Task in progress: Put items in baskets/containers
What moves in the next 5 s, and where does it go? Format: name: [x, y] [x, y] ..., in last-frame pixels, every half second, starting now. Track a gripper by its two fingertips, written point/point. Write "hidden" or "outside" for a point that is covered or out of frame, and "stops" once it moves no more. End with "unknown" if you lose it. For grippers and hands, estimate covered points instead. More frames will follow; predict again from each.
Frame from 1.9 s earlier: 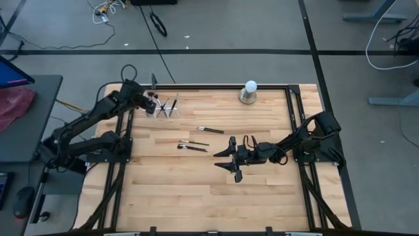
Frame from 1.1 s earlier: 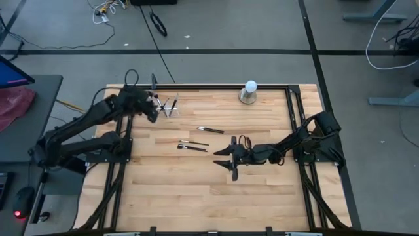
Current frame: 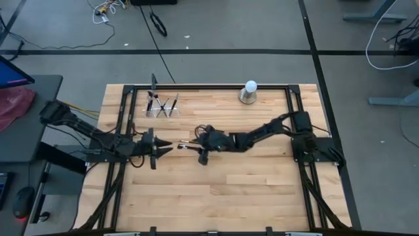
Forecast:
thin black makeup brush: [194, 143] [194, 143] [195, 146] [195, 147] [195, 147] [196, 146] [198, 147] [202, 152] [206, 158] [209, 161] [209, 161]
robot's left gripper: [172, 143]/[173, 148] [172, 144]/[172, 148] [172, 144]/[173, 148] [172, 144]/[173, 149] [172, 144]/[173, 149] [172, 144]/[173, 149] [172, 144]/[173, 149] [171, 150]/[171, 155] [176, 160]/[176, 166] [195, 147]/[197, 153] [194, 149]/[194, 164]
robot's right gripper: [191, 147]/[193, 141] [191, 142]/[192, 136] [191, 142]/[192, 137] [189, 141]/[190, 136] [191, 146]/[193, 139] [193, 146]/[194, 140] [194, 145]/[194, 144] [193, 141]/[193, 141] [200, 155]/[200, 154] [201, 162]/[201, 161] [200, 157]/[200, 157]

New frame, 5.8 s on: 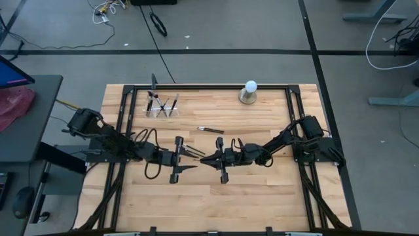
thin black makeup brush: [209, 161] [201, 158] [192, 155] [164, 115] [156, 102] stops
robot's left gripper: [198, 159]/[197, 167] [198, 164]/[198, 165] [195, 156]/[195, 157] [170, 114]/[170, 115] [160, 95]/[161, 96] [159, 98]/[159, 98] [161, 100]/[162, 102] [156, 93]/[160, 97] [175, 115]/[177, 121] [179, 134]/[181, 140] [178, 135]/[179, 140]
robot's right gripper: [201, 162]/[201, 161] [200, 163]/[200, 162] [207, 154]/[208, 147] [211, 154]/[212, 147] [210, 154]/[212, 147] [210, 154]/[212, 147] [210, 154]/[212, 147] [210, 154]/[212, 147] [209, 155]/[211, 148] [189, 150]/[192, 143] [189, 147]/[192, 141]

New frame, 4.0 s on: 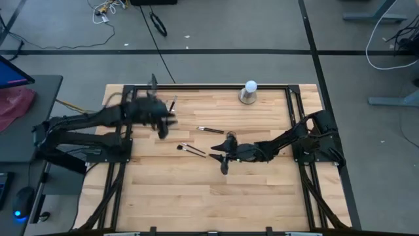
small-tipped black makeup brush: [193, 148] [193, 148] [193, 148] [196, 148] [202, 147] [208, 147] [208, 152] [208, 157] [208, 162] stops
robot's left gripper: [175, 115]/[177, 121] [179, 134]/[181, 140] [178, 135]/[179, 140] [177, 135]/[179, 141] [177, 135]/[179, 141] [178, 138]/[180, 144] [200, 158]/[199, 165] [203, 160]/[200, 170] [203, 157]/[202, 165] stops
robot's right gripper: [209, 155]/[211, 148] [189, 150]/[192, 143] [189, 147]/[192, 141] [189, 146]/[191, 141] [195, 144]/[195, 143] [204, 145]/[204, 145] [201, 160]/[201, 160] stops

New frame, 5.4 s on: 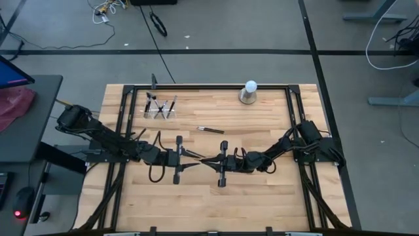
small-tipped black makeup brush: [208, 162] [208, 162] [208, 163] [194, 155] [173, 118] [167, 108] [166, 106] [164, 104] [164, 106] stops
robot's left gripper: [200, 158]/[200, 163] [200, 159]/[200, 164] [200, 164]/[200, 165] [191, 154]/[191, 155] [167, 112]/[167, 113] [162, 98]/[162, 99] [168, 103]/[168, 104] [168, 107]/[169, 108] [171, 102]/[172, 105] [169, 94]/[172, 99] [183, 124]/[184, 128]
robot's right gripper: [202, 162]/[202, 161] [202, 161]/[202, 160] [202, 161]/[202, 161] [207, 152]/[209, 147] [210, 155]/[213, 147] [210, 155]/[213, 148] [210, 155]/[213, 148] [211, 155]/[213, 148] [211, 155]/[213, 148] [211, 155]/[213, 148] [207, 156]/[209, 150]

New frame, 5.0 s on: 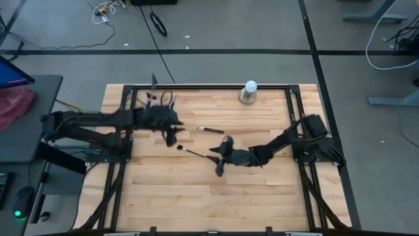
wide-headed black makeup brush: [191, 151] [191, 151] [191, 151] [195, 157] [199, 162] [202, 166] [202, 169] [202, 172] [198, 172] [194, 173] [175, 136]
robot's left gripper: [183, 124]/[184, 128] [183, 138]/[185, 143] [180, 138]/[181, 143] [175, 141]/[176, 146] [174, 148]/[174, 153] [180, 158]/[178, 166] [194, 162]/[191, 175] [194, 171]/[191, 180] [191, 178]/[190, 180] [191, 178]/[191, 179] [181, 140]/[181, 141]
robot's right gripper: [207, 156]/[209, 150] [185, 153]/[187, 146] [192, 150]/[192, 149] [197, 149]/[197, 148] [201, 156]/[201, 155] [197, 167]/[197, 167] [198, 173]/[198, 172] [198, 173]/[198, 173] [198, 174]/[198, 173] [198, 171]/[197, 168] [207, 160]/[207, 154]

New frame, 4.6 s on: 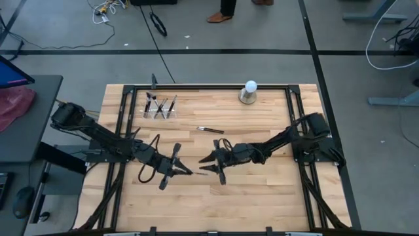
wide-headed black makeup brush: [193, 173] [170, 127] [160, 113] [152, 107] [148, 103] stops
robot's left gripper: [191, 175]/[191, 176] [174, 129]/[175, 130] [153, 96]/[154, 97] [148, 94]/[149, 94] [146, 95]/[148, 97] [145, 93]/[150, 97] [145, 89]/[153, 96] [178, 116]/[180, 124] [186, 145]/[185, 154] [185, 148]/[184, 157] [185, 149]/[184, 157]
robot's right gripper: [199, 168]/[198, 163] [207, 161]/[207, 155] [206, 162]/[206, 157] [206, 161]/[206, 157] [206, 161]/[206, 157] [206, 161]/[206, 157] [205, 160]/[206, 156] [207, 144]/[209, 139] [205, 137]/[207, 130] [205, 138]/[207, 132] [204, 146]/[205, 140]

